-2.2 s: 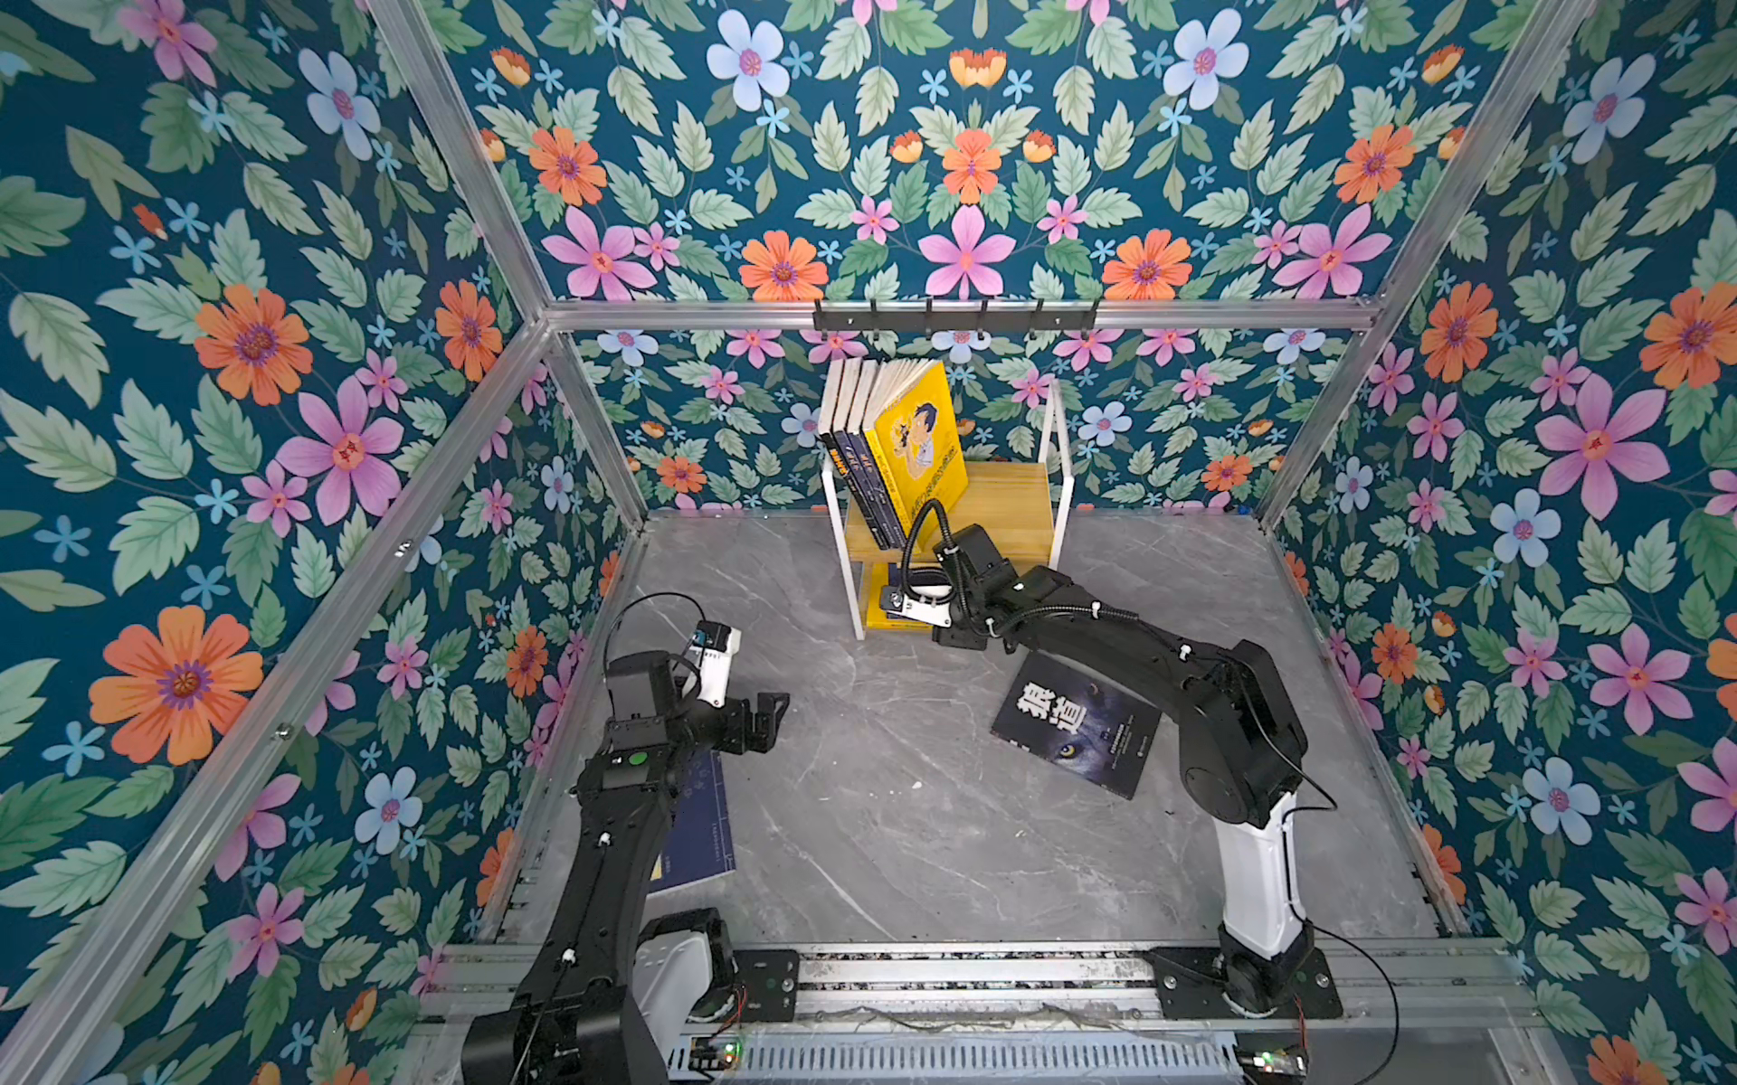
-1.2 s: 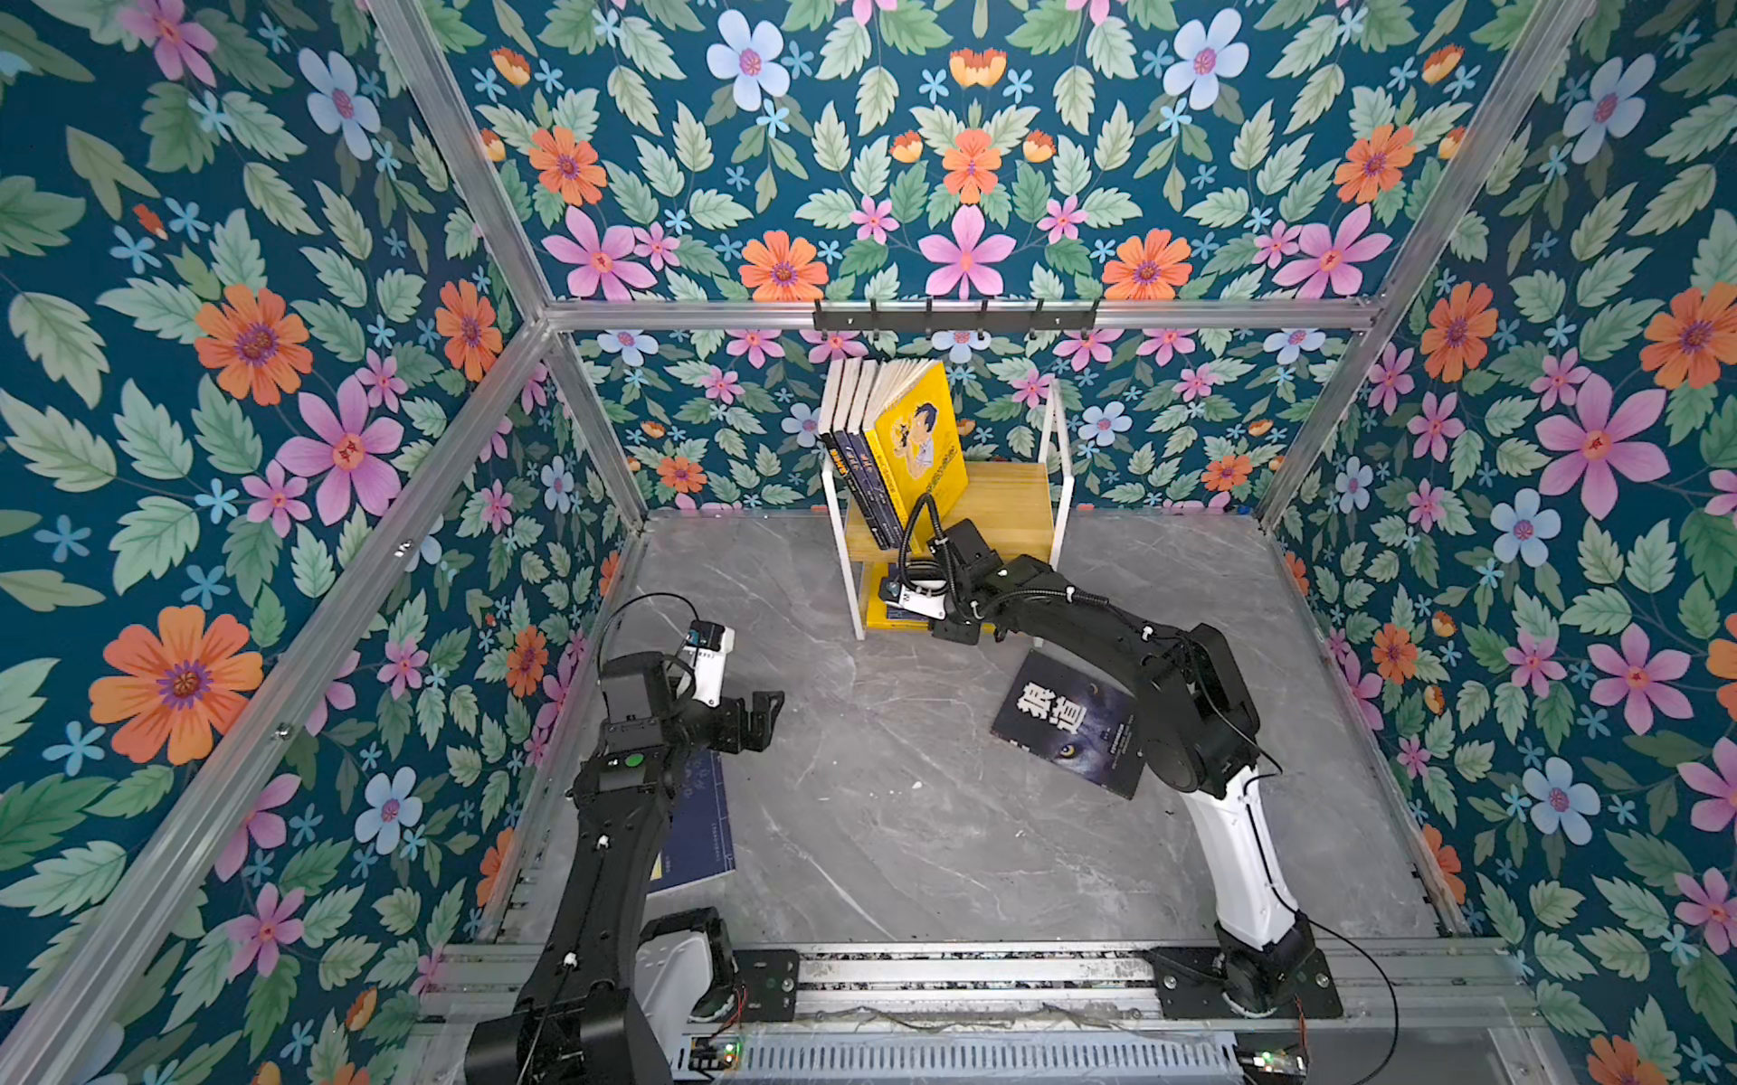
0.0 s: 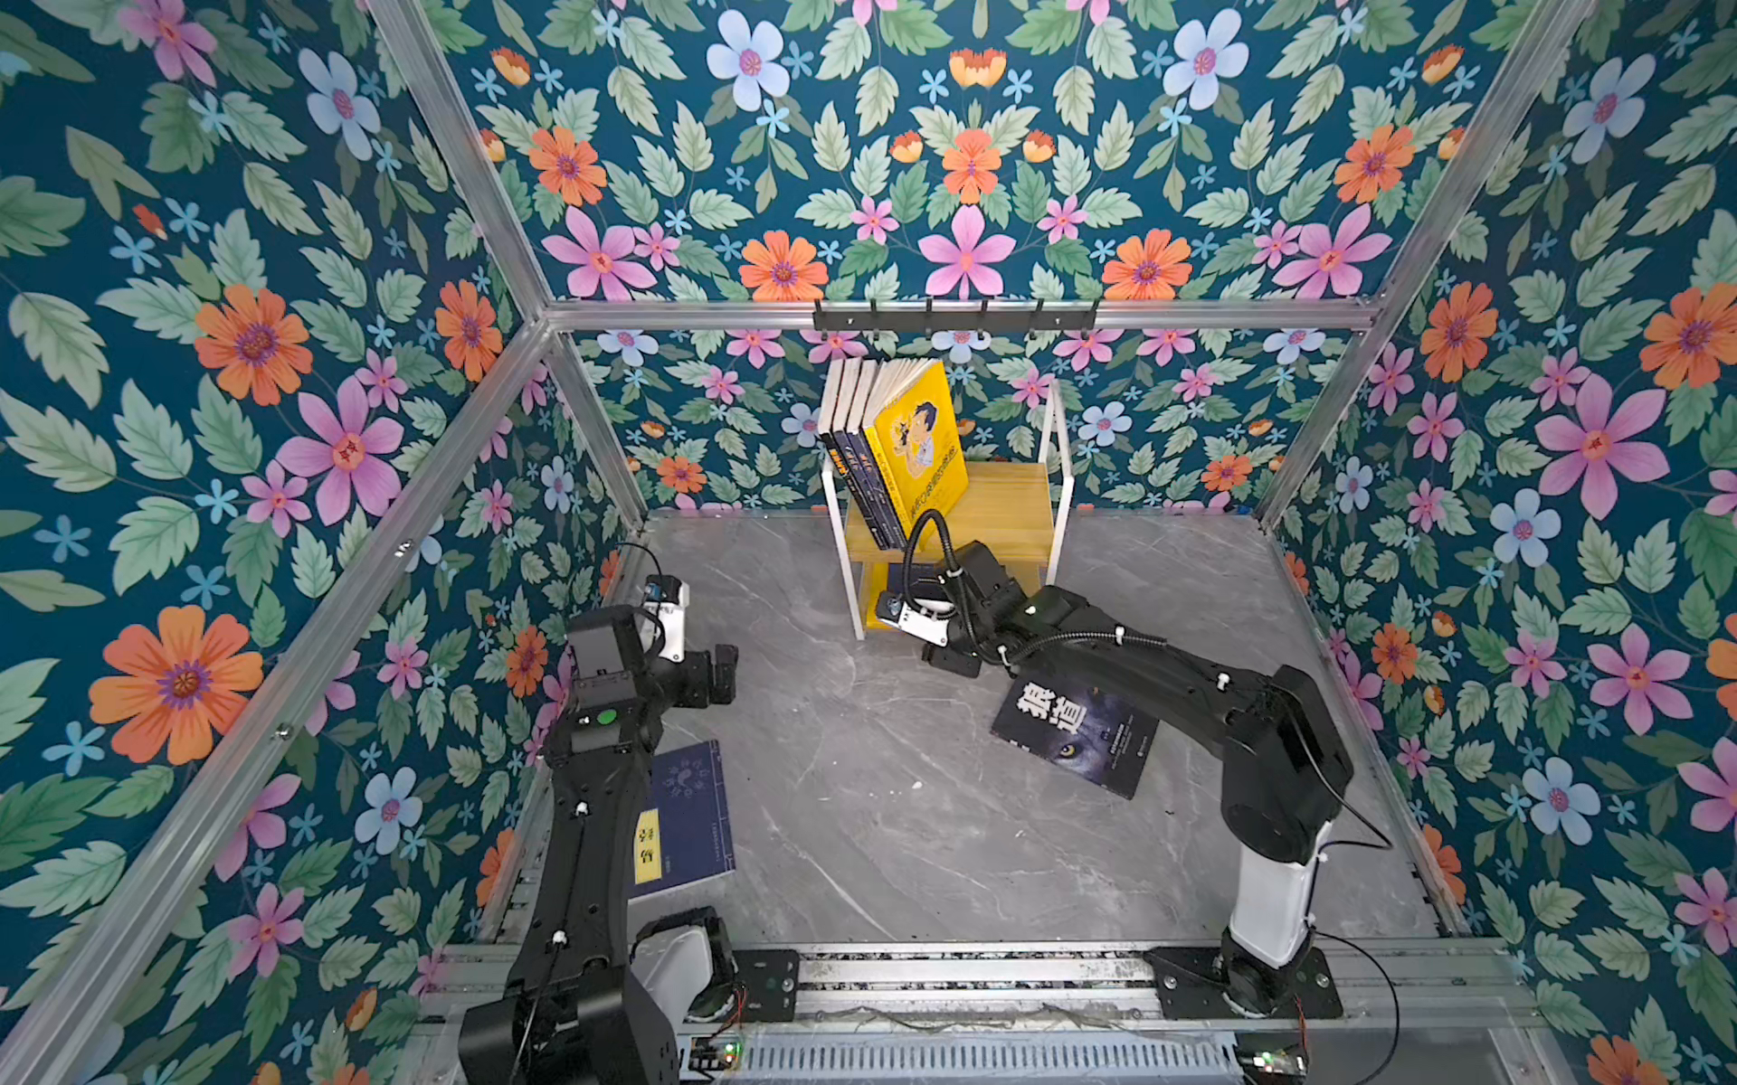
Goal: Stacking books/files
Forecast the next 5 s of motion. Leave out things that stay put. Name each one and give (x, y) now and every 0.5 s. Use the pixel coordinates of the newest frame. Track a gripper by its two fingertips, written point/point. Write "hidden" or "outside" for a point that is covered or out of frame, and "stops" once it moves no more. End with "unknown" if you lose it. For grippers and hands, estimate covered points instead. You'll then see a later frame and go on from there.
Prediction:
blue book with yellow label: (676, 816) (676, 816) (676, 816) (714, 816) (724, 821) (727, 824) (729, 823) (747, 814) (800, 785) (846, 726) (898, 678)
robot's left gripper: (661, 650)/(733, 654) (555, 754)/(627, 742) (611, 817)/(665, 811) (691, 769)/(730, 776) (695, 778)/(727, 791) (703, 796)/(714, 801) (709, 799)/(713, 801) (689, 746)/(706, 753) (680, 625)/(719, 633) (699, 630)/(756, 641) (710, 670)/(775, 683)
robot's right gripper: (927, 650)/(935, 619) (867, 724)/(892, 698) (841, 773)/(863, 744) (875, 809)/(892, 770) (807, 849)/(808, 803) (782, 837)/(773, 799) (762, 817)/(750, 791) (780, 804)/(779, 802) (837, 781)/(835, 778) (885, 728)/(885, 724) (938, 691)/(939, 687)

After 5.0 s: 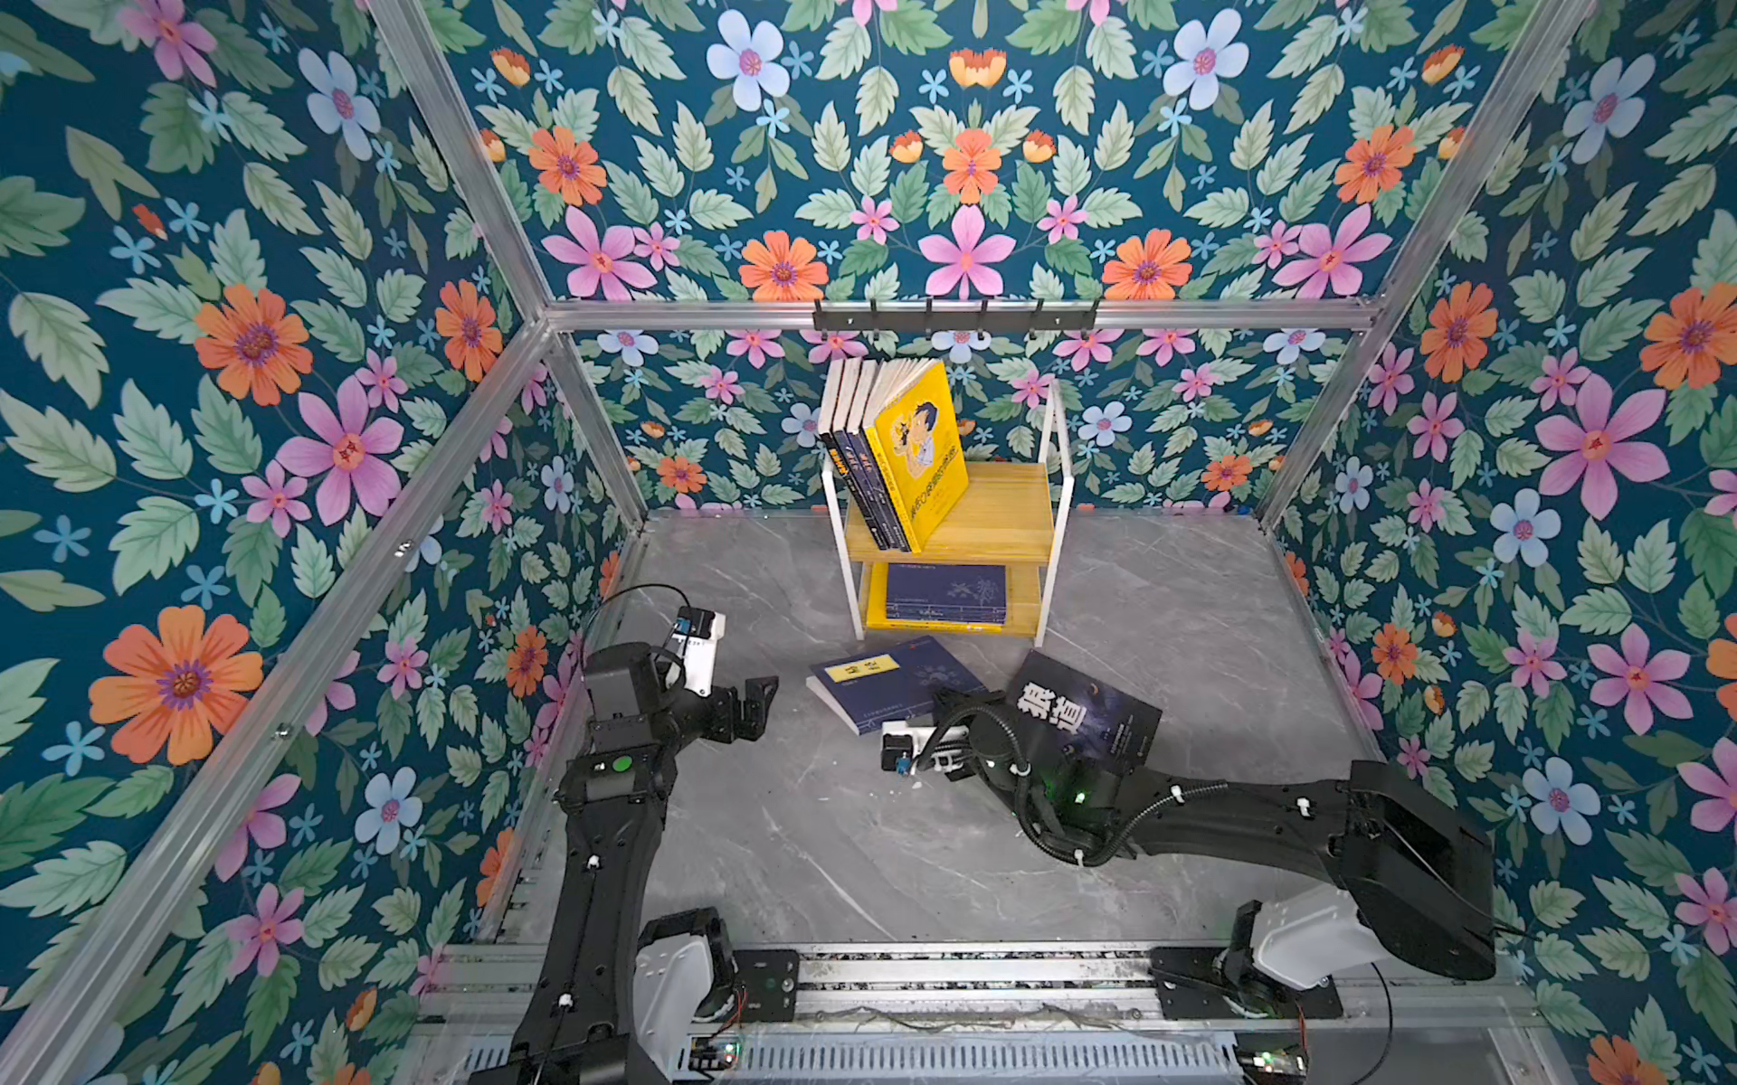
blue book with yellow label: (896, 684) (936, 605) (947, 591) stops
robot's right gripper: (934, 693)/(935, 689) (977, 635)/(979, 631) (971, 595)/(972, 591) (968, 598)/(968, 594) (972, 620)/(973, 613) (977, 610)/(977, 607) (969, 619)/(970, 599) (977, 653)/(983, 601) (988, 651)/(995, 610) (986, 637)/(992, 606) (981, 620)/(984, 607)

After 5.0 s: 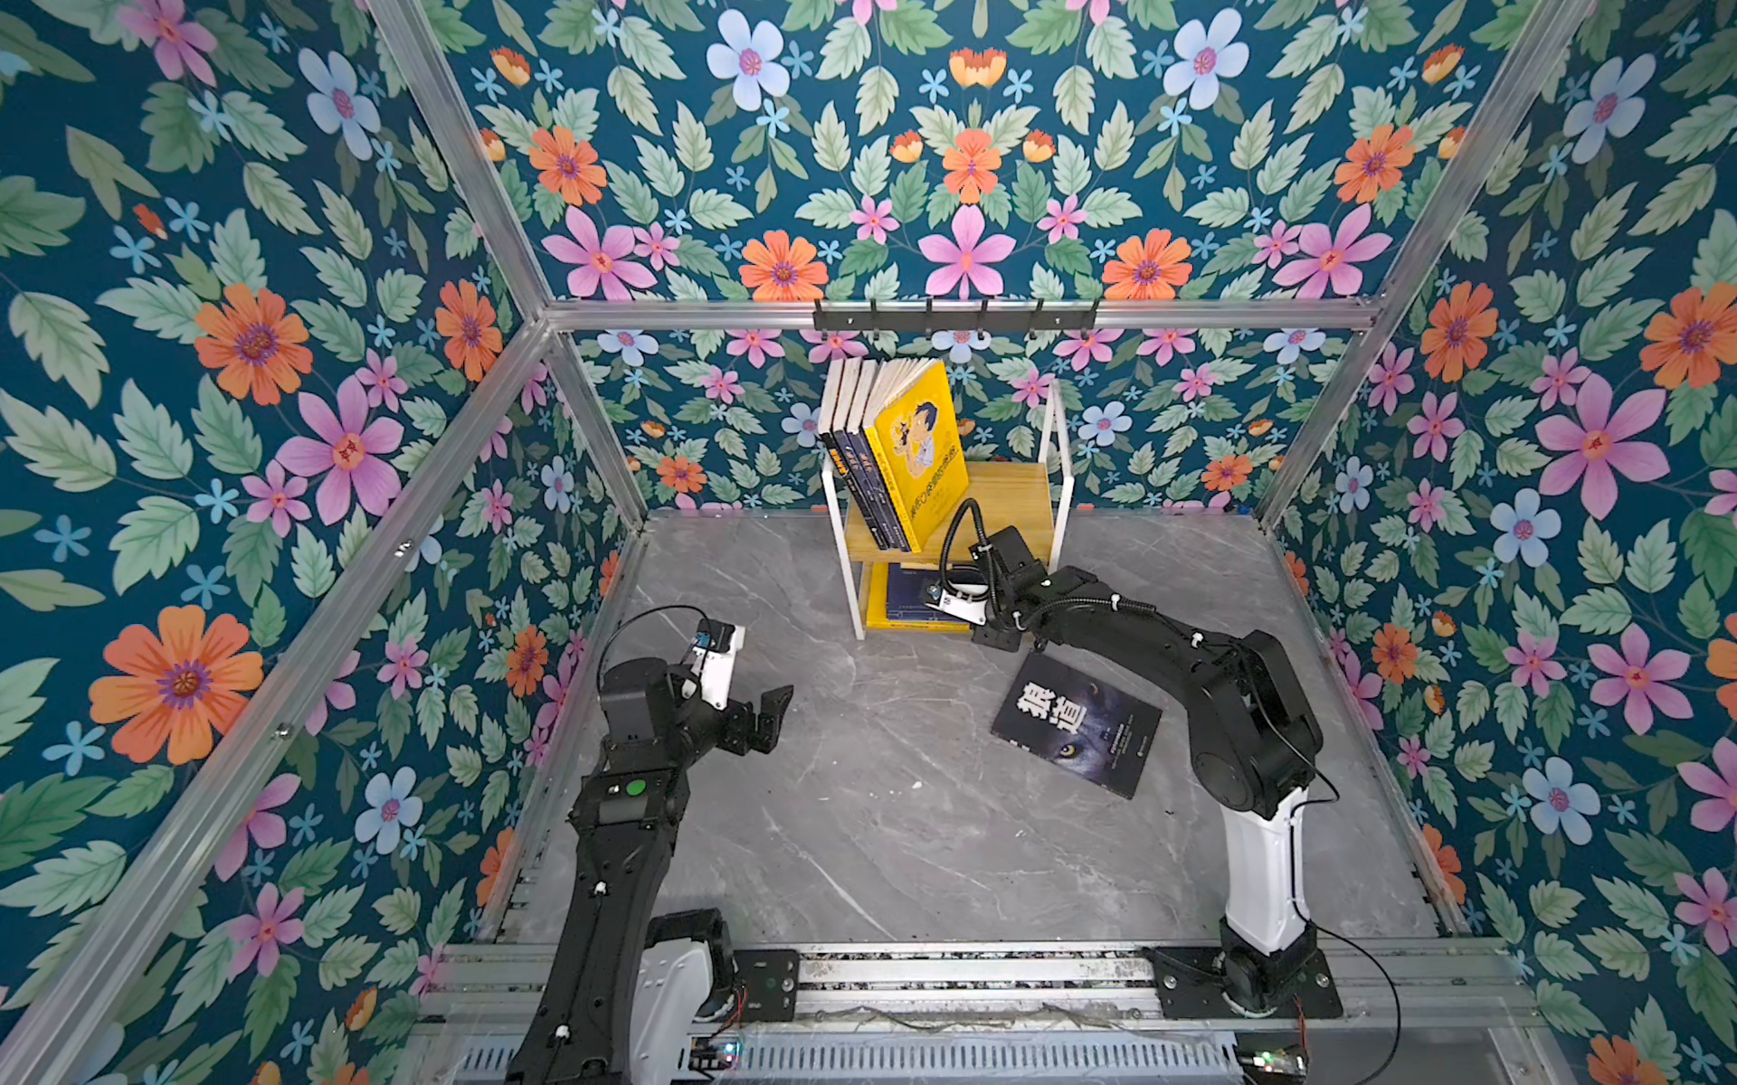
black book with white characters: (1075, 722) (1075, 722) (1075, 722) (1075, 722) (1075, 722) (1075, 722) (1075, 722) (1075, 722) (1048, 719) (990, 727) (931, 736)
robot's left gripper: (726, 669)/(790, 690) (727, 669)/(791, 690) (727, 670)/(791, 692) (726, 670)/(790, 692) (726, 671)/(790, 692) (727, 671)/(790, 692) (726, 672)/(788, 689) (727, 674)/(789, 690) (731, 673)/(793, 689) (749, 680)/(802, 688) (775, 688)/(821, 686)
robot's right gripper: (981, 620)/(984, 607) (972, 614)/(975, 599) (959, 616)/(963, 597) (949, 610)/(952, 595) (970, 610)/(974, 593) (1011, 663)/(1042, 632) (1085, 703)/(1141, 714) (1119, 723)/(1168, 753) (1079, 697)/(1119, 718) (1027, 704)/(1063, 717) (972, 712)/(1005, 724)

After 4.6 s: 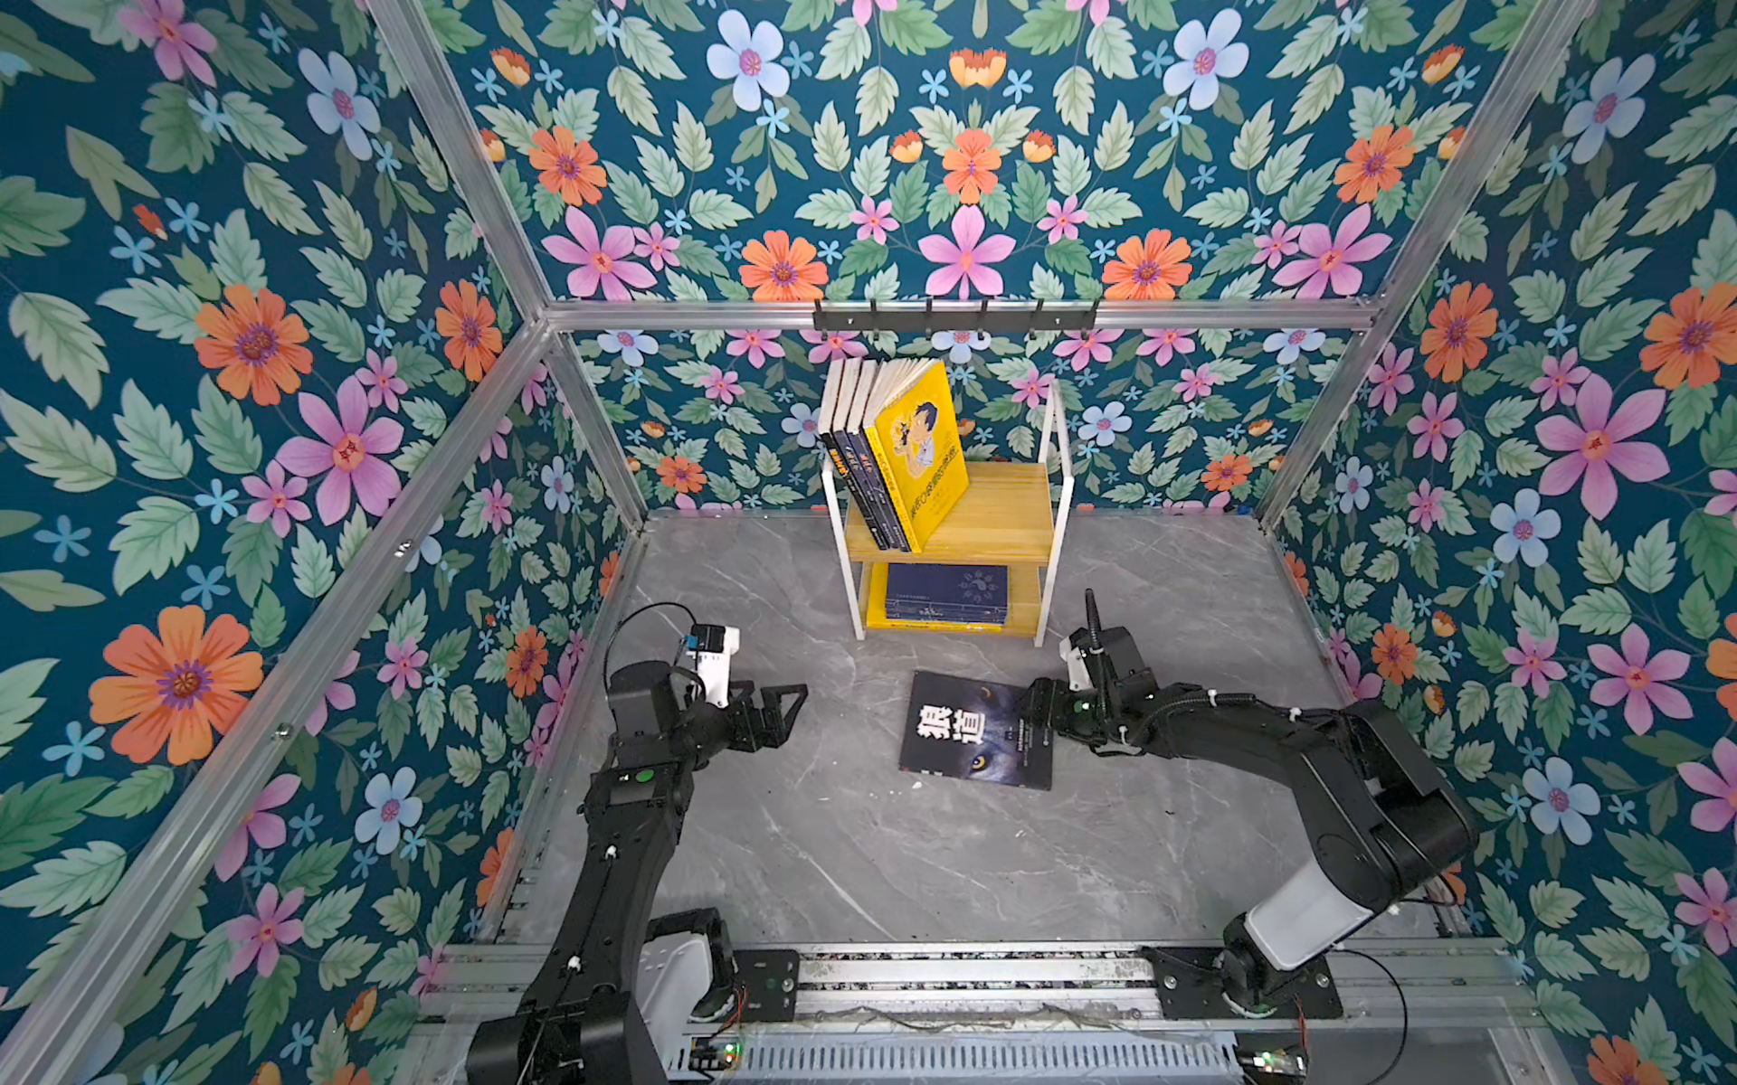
black book with white characters: (977, 730) (920, 738) (909, 741) (907, 741) (884, 733) (885, 726) (896, 724) stops
robot's left gripper: (753, 684)/(804, 689) (781, 692)/(827, 690) (801, 725)/(843, 715) (809, 729)/(847, 716) (814, 725)/(845, 714) (820, 715)/(837, 710) (830, 714)/(832, 714) stops
robot's right gripper: (1015, 711)/(1051, 723) (961, 713)/(993, 724) (972, 741)/(1005, 753) (951, 743)/(983, 754) (929, 736)/(960, 746) (927, 736)/(957, 745) (946, 752)/(980, 759) (971, 778)/(1016, 760) (914, 797)/(947, 752) (893, 786)/(921, 740) (915, 755)/(916, 752)

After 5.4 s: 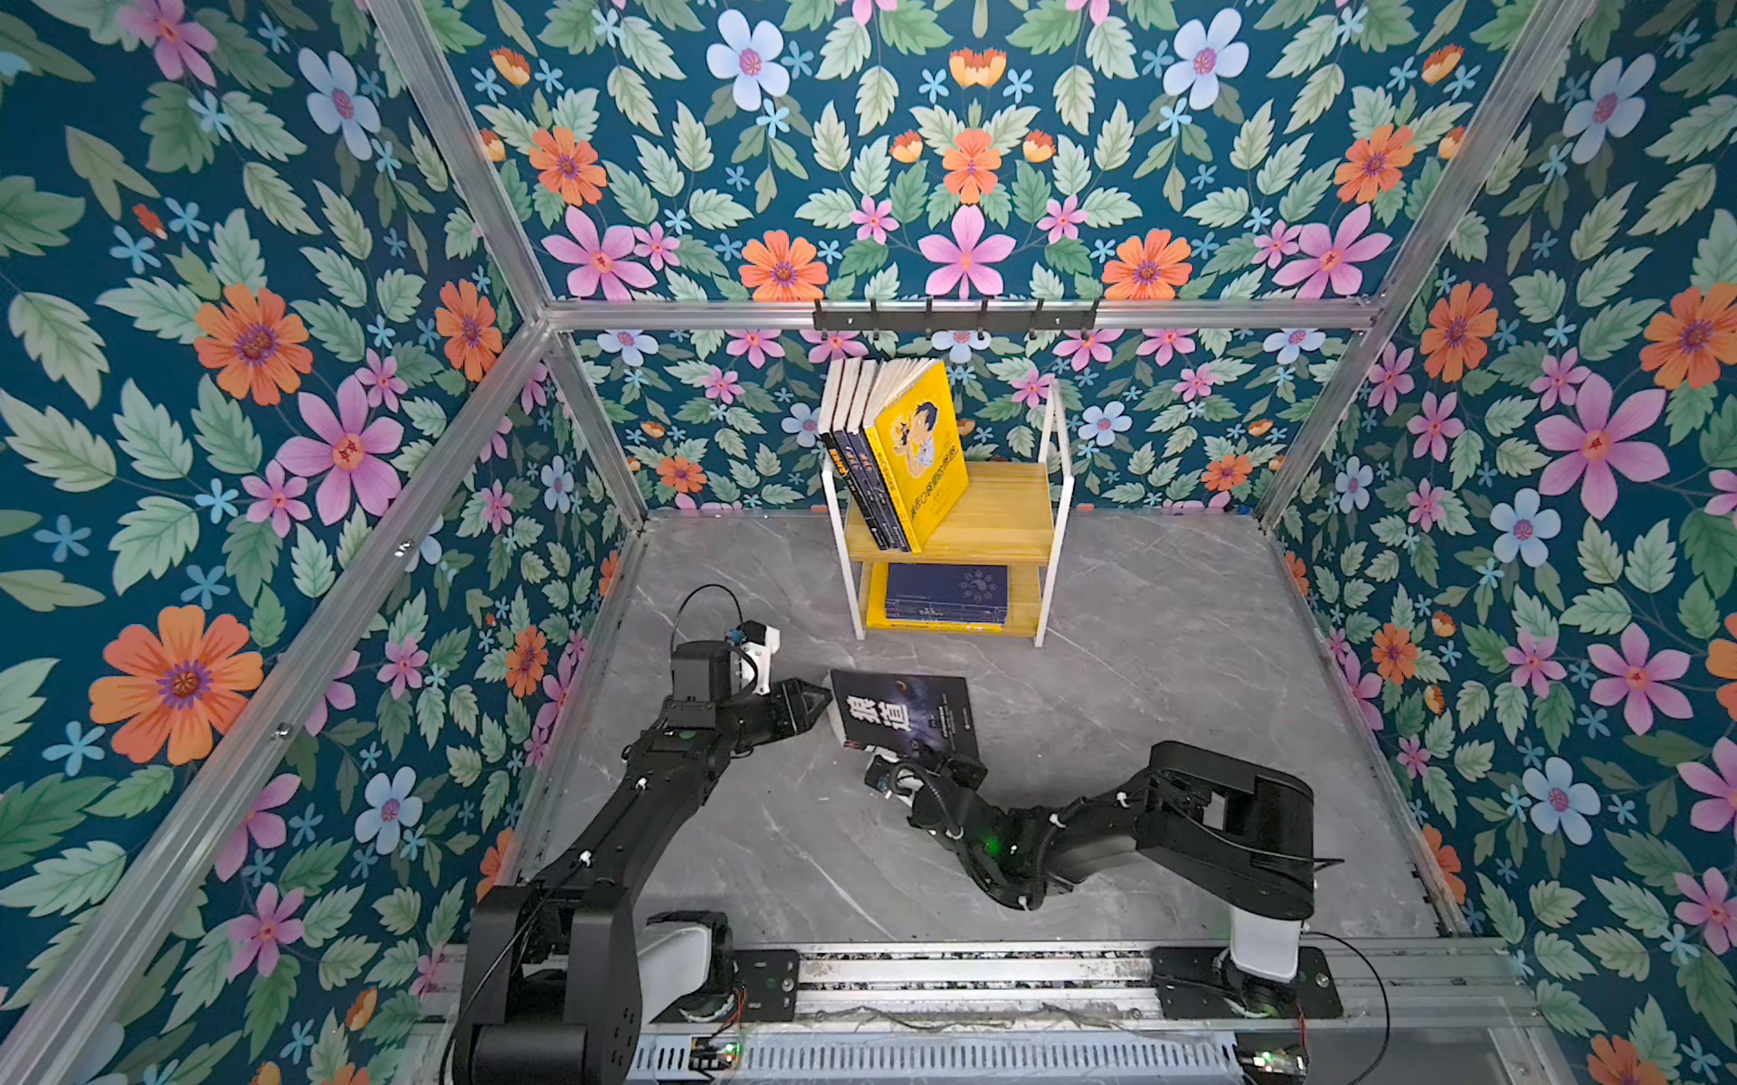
black book with white characters: (904, 716) (888, 703) (920, 621) (980, 517) (982, 452) (944, 451) (924, 453) stops
robot's left gripper: (810, 700)/(828, 695) (747, 678)/(784, 672) (719, 674)/(773, 673) (708, 669)/(771, 671) stops
robot's right gripper: (919, 754)/(922, 749) (918, 741)/(922, 736) (935, 682)/(941, 677) (995, 575)/(1003, 572) (995, 497)/(1003, 496) (966, 496)/(973, 495) (932, 499)/(938, 497) (935, 490)/(942, 488) (918, 511)/(931, 505) stops

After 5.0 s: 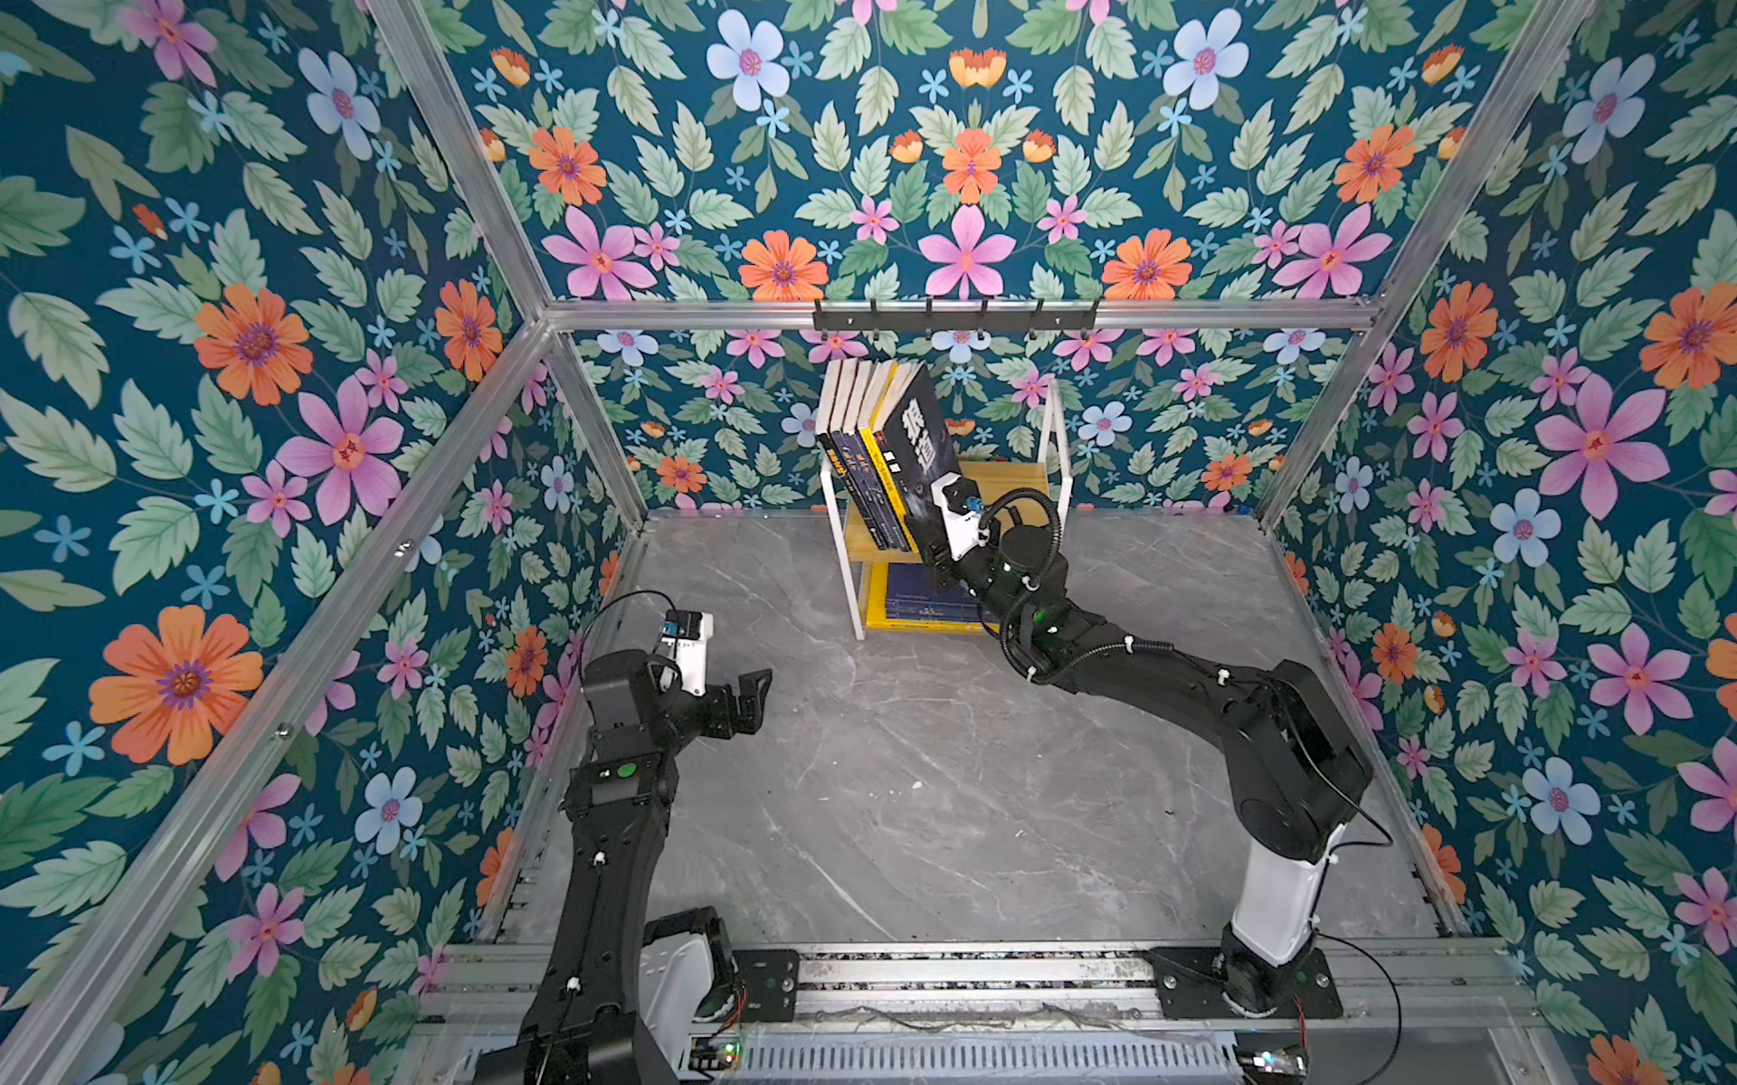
robot's left gripper: (703, 666)/(768, 674) (704, 667)/(768, 674) (705, 666)/(770, 674) (706, 667)/(770, 674) (705, 667)/(769, 674) (704, 667)/(769, 673) (702, 662)/(767, 669) (696, 643)/(763, 653) (713, 630)/(777, 648) (732, 684)/(792, 702) (701, 650)/(767, 657)
robot's right gripper: (907, 517)/(925, 505) (962, 509)/(966, 507) (969, 496)/(969, 496) (945, 491)/(945, 491) (939, 491)/(940, 490) (955, 489)/(955, 488) (980, 491)/(994, 485) (1033, 582)/(1099, 550) (1125, 662)/(1197, 651) (1157, 689)/(1227, 694) (1151, 681)/(1219, 686)

